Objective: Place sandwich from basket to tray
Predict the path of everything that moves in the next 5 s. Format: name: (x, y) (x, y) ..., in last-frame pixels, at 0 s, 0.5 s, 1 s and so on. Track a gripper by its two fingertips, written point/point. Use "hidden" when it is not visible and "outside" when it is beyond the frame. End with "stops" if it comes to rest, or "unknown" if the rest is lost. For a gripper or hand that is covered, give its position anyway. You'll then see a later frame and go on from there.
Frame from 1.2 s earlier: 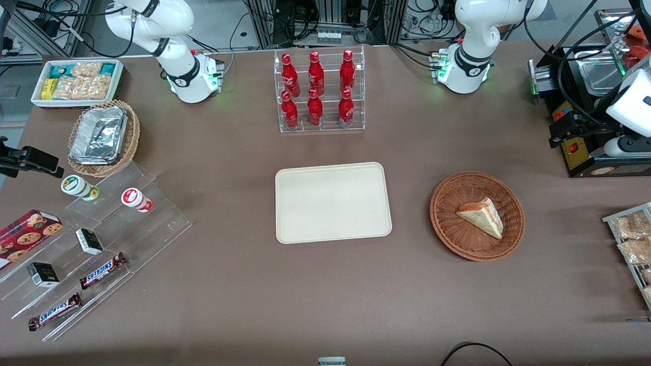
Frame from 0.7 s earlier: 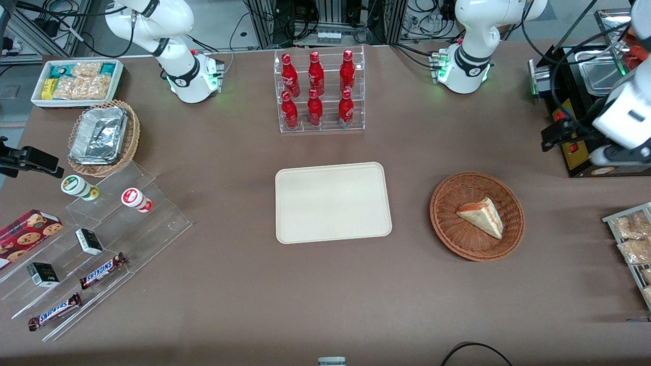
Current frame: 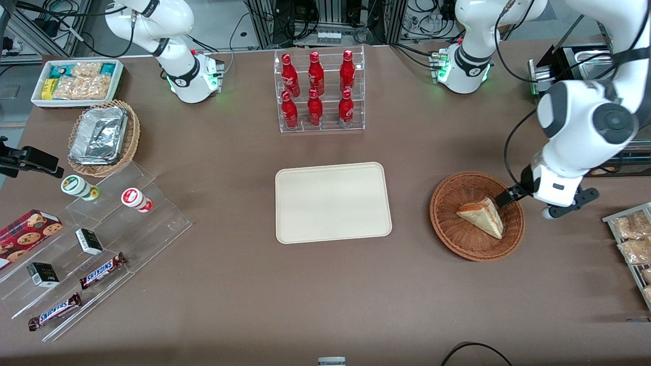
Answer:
triangular sandwich: (483, 217) (483, 217) (483, 217) (483, 217) (488, 215) (470, 213) (414, 209) (367, 203) (344, 198) (334, 198) (330, 197)
gripper: (499, 206)/(526, 192) (492, 213)/(506, 192) (484, 220)/(496, 199) (480, 220)/(491, 200) (481, 215)/(485, 208) (485, 207)/(488, 204) (411, 198)/(415, 196) (357, 185)/(362, 183) (339, 188)/(343, 187) (327, 186)/(331, 186) (324, 187)/(335, 186)

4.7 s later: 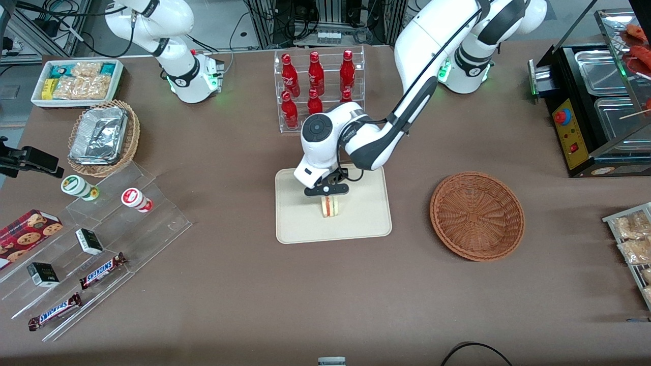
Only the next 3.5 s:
gripper: (326, 186)/(330, 185) (318, 188)/(339, 185) (326, 183)/(356, 173) (396, 179)/(427, 160) (472, 153)/(509, 137) (546, 128)/(585, 120) (555, 145)/(598, 137) (563, 142)/(608, 139)

